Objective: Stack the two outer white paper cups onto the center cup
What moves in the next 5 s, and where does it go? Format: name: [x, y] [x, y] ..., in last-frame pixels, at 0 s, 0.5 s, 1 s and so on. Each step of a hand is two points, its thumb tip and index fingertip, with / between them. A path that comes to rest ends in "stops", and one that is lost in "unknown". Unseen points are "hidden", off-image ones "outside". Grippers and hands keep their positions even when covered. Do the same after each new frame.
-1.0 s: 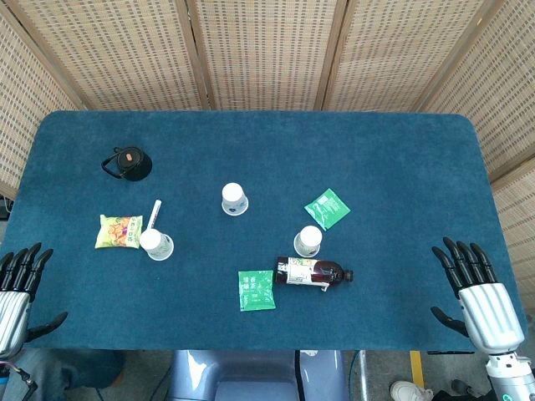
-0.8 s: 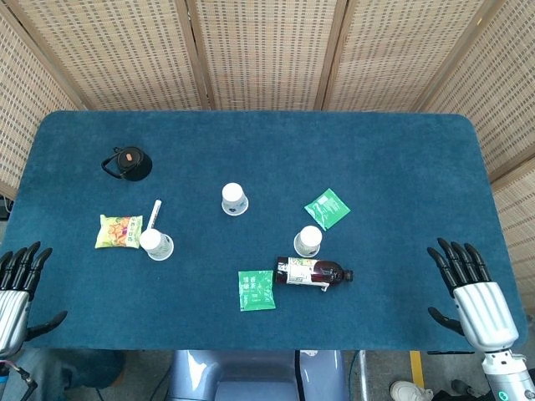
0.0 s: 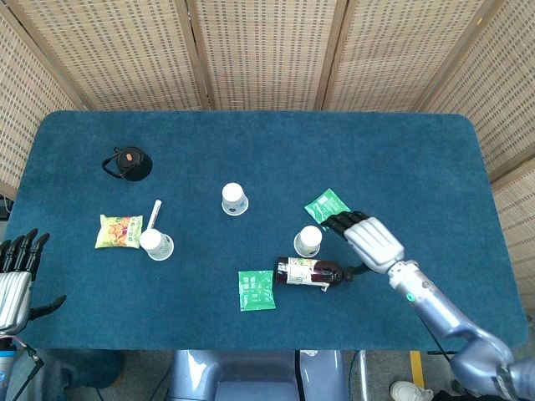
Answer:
white paper cup: [308, 241] [308, 241] [308, 241] [282, 218] [242, 189] [228, 186] [233, 194] stops
left robot hand: [65, 297]/[48, 235] [64, 291]/[48, 229] [66, 290]/[51, 229] [64, 287]/[46, 225] [60, 283]/[39, 221] [57, 281]/[36, 220] [58, 281]/[37, 220] [69, 278]/[55, 217] [102, 258]/[110, 201] [133, 257]/[154, 211] [141, 256]/[158, 221]
right robot hand: [345, 270]/[323, 224] [323, 259]/[295, 219] [313, 251]/[300, 226] [288, 228]/[276, 202] [247, 198]/[235, 172] [231, 195]/[218, 163] [242, 199]/[218, 144] [298, 195]/[273, 140] [395, 236]/[379, 182] [422, 282]/[418, 224] [426, 282]/[426, 224]

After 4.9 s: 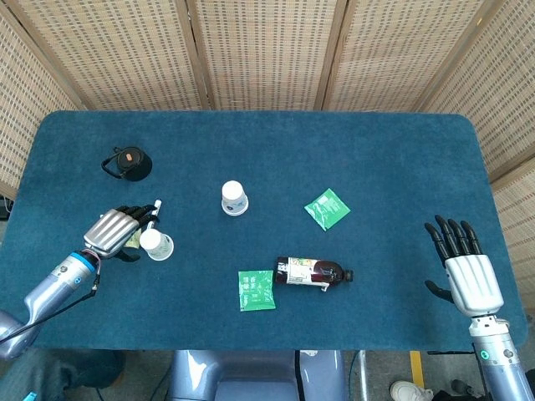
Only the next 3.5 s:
white paper cup: [156, 245] [156, 244] [160, 226] [212, 182] [226, 185] [233, 195] stops
left robot hand: [139, 257]/[158, 219] [149, 251]/[160, 228] [152, 236]/[164, 211] [206, 190]/[218, 166] [220, 193]/[232, 170] [225, 205]/[250, 153] [159, 214]/[161, 157] [119, 220]/[108, 159]
right robot hand: [425, 282]/[425, 225] [429, 280]/[430, 222] [430, 279]/[431, 221] [440, 274]/[446, 216] [444, 272]/[452, 212] [443, 272]/[452, 213] [443, 276]/[449, 217] [442, 278]/[447, 219]

